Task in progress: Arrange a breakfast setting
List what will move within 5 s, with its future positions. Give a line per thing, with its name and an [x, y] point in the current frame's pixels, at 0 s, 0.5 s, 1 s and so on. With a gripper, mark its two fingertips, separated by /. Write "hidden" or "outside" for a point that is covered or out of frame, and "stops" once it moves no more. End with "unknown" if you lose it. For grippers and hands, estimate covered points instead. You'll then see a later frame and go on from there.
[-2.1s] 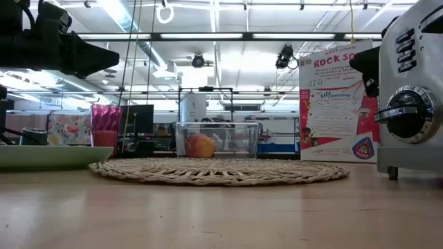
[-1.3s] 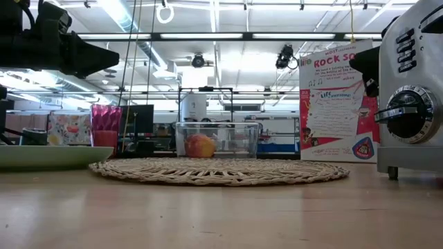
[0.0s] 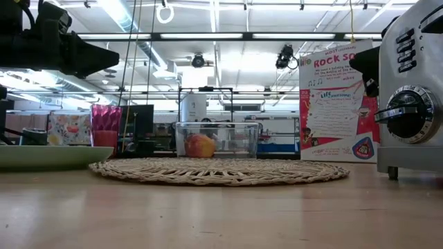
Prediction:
robot's left gripper: [121, 62]/[119, 58] [121, 62]/[119, 58] [119, 40]/[115, 26] [116, 32]/[113, 16] outside outside outside outside outside outside outside
robot's right gripper: [352, 59]/[348, 64] [352, 59]/[348, 64] [350, 45]/[345, 50] [343, 22]/[341, 28] outside outside outside outside outside outside outside

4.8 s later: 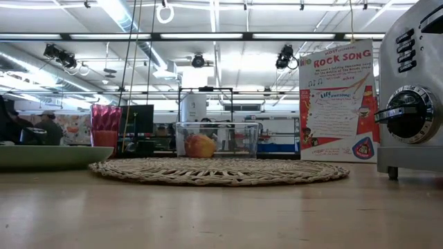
blue bowl: hidden [131, 25] [216, 88] [234, 122] [235, 130] [244, 140] stops
green plate: [43, 158] [43, 158] [43, 158] [43, 158] [43, 158] [43, 158] [43, 158] [43, 158] [43, 158] [46, 150] [64, 114]
robot's left gripper: outside outside [220, 90]/[220, 90] [219, 132]/[218, 132] [220, 135]/[220, 135] [222, 134]/[218, 136] [211, 92]/[209, 91] [90, 88]/[88, 83] [40, 142]/[40, 145] [55, 161]/[55, 162] [45, 109]/[45, 109]
robot's right gripper: outside outside [324, 8]/[319, 21] [322, 12]/[318, 25] [321, 10]/[317, 24] [320, 8]/[316, 24] [318, 6]/[313, 21] stops

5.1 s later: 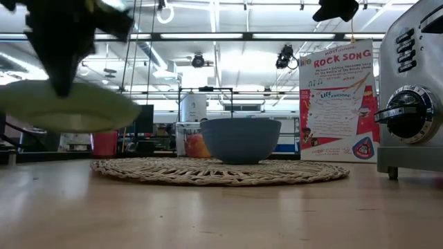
green plate: [67, 107] [132, 129] [154, 147] [154, 154] stops
slice of toast: hidden hidden hidden hidden hidden hidden hidden hidden hidden [234, 4] [203, 56]
robot's left gripper: [63, 95]/[63, 95] [64, 126]/[61, 126] [91, 149]/[82, 150] [101, 108]/[68, 105] [170, 3]/outside outside outside outside outside outside outside
robot's right gripper: [319, 6]/[314, 21] [319, 9]/[314, 23] [323, 14]/[318, 27] outside/[348, 1] outside outside outside outside outside outside [170, 61]/[170, 61]

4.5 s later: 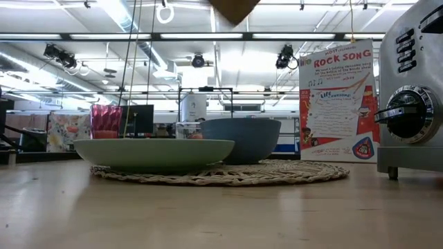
slice of toast: [234, 4] [203, 56] [173, 108] [162, 133] hidden hidden hidden hidden hidden hidden hidden
robot's right gripper: outside [170, 61]/[170, 61] [166, 123]/[166, 121] [162, 130]/[159, 123] [221, 17]/[218, 28] [319, 24]/[324, 32] [372, 36]/[378, 46] [408, 53]/[425, 61] [414, 82]/[431, 87] [398, 83]/[409, 88] [393, 81]/[408, 88]

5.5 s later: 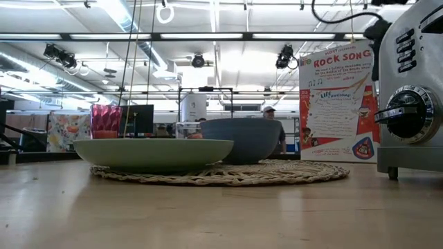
metal spoon: hidden hidden hidden hidden hidden [377, 29] [339, 18] [288, 7] hidden hidden hidden
robot's right gripper: [374, 82]/[399, 90] [377, 94]/[399, 97] [381, 95]/[396, 97] [383, 83]/[397, 85] [379, 49]/[392, 53] [358, 15]/[369, 22] outside outside outside outside outside

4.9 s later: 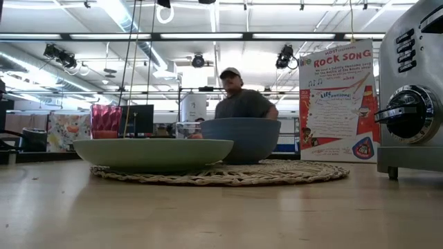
metal spoon: hidden hidden hidden hidden hidden [211, 3] [209, 2] [208, 2] [209, 1] [210, 1] [264, 11]
robot's left gripper: outside outside outside outside outside [241, 2]/[241, 2] [235, 1]/[235, 1] outside outside outside [172, 15]/[177, 6]
robot's right gripper: outside outside outside outside outside outside outside outside outside outside [261, 6]/[262, 7]

